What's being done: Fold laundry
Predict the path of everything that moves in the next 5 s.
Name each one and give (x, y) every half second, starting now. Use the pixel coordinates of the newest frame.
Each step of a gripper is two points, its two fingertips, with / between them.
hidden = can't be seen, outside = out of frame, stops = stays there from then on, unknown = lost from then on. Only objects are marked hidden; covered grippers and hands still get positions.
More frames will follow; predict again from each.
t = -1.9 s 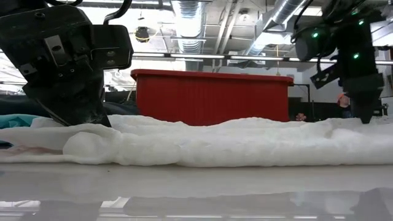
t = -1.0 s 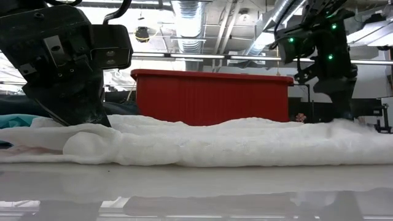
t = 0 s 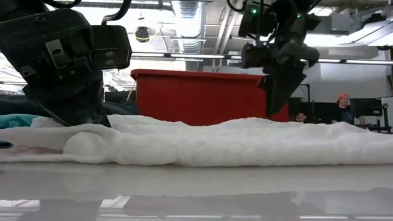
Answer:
robot's right gripper: (273, 113)/(267, 117) (269, 123)/(266, 125) (266, 119)/(260, 122) (263, 124)/(258, 127) (258, 125)/(258, 125) (253, 120)/(252, 121) (218, 88)/(220, 92) (168, 109)/(169, 111) (163, 142)/(164, 143) (169, 131)/(169, 131) (172, 90)/(172, 91)

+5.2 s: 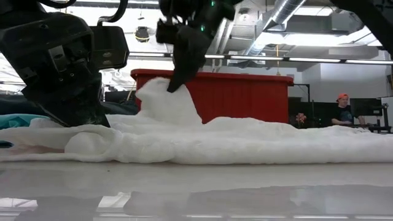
robot's left gripper: (114, 151)/(114, 151) (114, 151)/(114, 151) (115, 150)/(115, 150) (112, 151)/(112, 151) (111, 152)/(111, 152) (113, 150)/(113, 150) (115, 150)/(115, 150) (105, 154)/(105, 154) stops
robot's right gripper: (170, 89)/(170, 89) (177, 89)/(177, 90) (188, 88)/(185, 93) (239, 81)/(224, 93) (189, 63)/(183, 67) (178, 84)/(175, 86) (217, 102)/(211, 105) (260, 78)/(251, 84) (200, 57)/(197, 62) (194, 100)/(191, 102) (207, 95)/(207, 95)

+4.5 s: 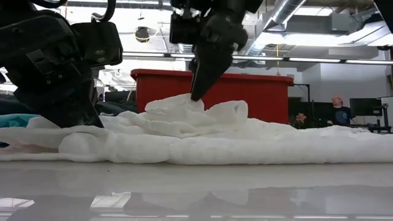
robot's left gripper: (103, 155)/(103, 155) (103, 154)/(103, 154) (102, 155)/(102, 155) (98, 156)/(98, 156) (93, 156)/(93, 156) (96, 154)/(96, 154) (97, 153)/(97, 153) (98, 153)/(98, 153) (97, 153)/(97, 153) (103, 151)/(103, 151) (111, 152)/(111, 152)
robot's right gripper: (194, 100)/(191, 102) (207, 95)/(207, 95) (239, 98)/(239, 98) (256, 84)/(249, 89) (213, 65)/(198, 71) (198, 107)/(185, 107) (198, 127)/(194, 126) (173, 79)/(173, 79) (188, 78)/(181, 83) (221, 42)/(214, 49) (218, 104)/(217, 104)

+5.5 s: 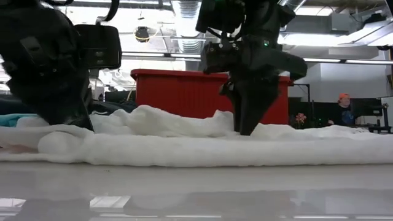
white garment: (201, 139) (200, 139) (199, 139) (199, 140) (197, 140) (194, 141) stops
robot's left gripper: (92, 153)/(92, 153) (156, 43)/(156, 43) (183, 111)/(183, 111) (153, 148)/(153, 148) (143, 153)/(143, 153) (137, 156)/(137, 156) (157, 90)/(157, 89) (56, 34)/(54, 19) (21, 72)/(17, 63) (24, 114)/(17, 111) (23, 113)/(24, 108)
robot's right gripper: (245, 136)/(239, 136) (244, 134)/(237, 134) (257, 93)/(251, 96) (258, 111)/(256, 112) (279, 147)/(278, 146) (279, 115)/(278, 115) (277, 58)/(274, 64) (246, 51)/(238, 68) (216, 56)/(209, 73) (221, 60)/(214, 76) (229, 66)/(221, 82)

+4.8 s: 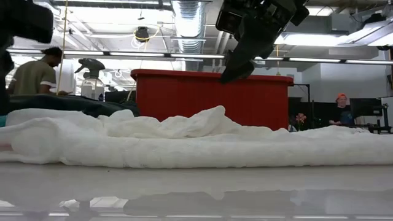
white garment: (192, 141) (192, 141) (193, 141) (185, 144) (178, 145) (187, 128) (186, 122) (175, 127) (167, 130) (171, 137) (196, 134)
robot's left gripper: (8, 113)/(4, 107) (30, 140)/(37, 132) (22, 147)/(24, 144) outside outside outside outside outside outside outside outside
robot's right gripper: (228, 66)/(220, 82) (235, 71)/(226, 86) (235, 69)/(228, 82) (203, 36)/(201, 43) (188, 69)/(188, 69) (179, 148)/(179, 148) (140, 137)/(140, 137) (107, 118)/(108, 121) (180, 61)/(178, 66) (234, 2)/(232, 6) (253, 35)/(251, 38)

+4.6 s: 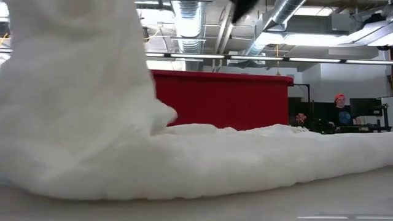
white garment: (172, 139) (203, 133) (233, 126) (253, 126) (261, 138) (261, 138) (261, 138) (265, 140) (263, 139) (263, 140) (267, 143)
robot's left gripper: outside outside (261, 6)/(261, 6) (267, 30)/(273, 7) (268, 35)/outside outside outside outside (149, 22)/outside (165, 41)/(159, 3) (162, 159)/(167, 140)
robot's right gripper: (237, 19)/(236, 22) (254, 26)/(253, 29) outside outside outside outside (223, 77)/(223, 79) (251, 134)/(251, 134) (217, 55)/(217, 58) (192, 90)/(193, 91) (223, 125)/(223, 125)

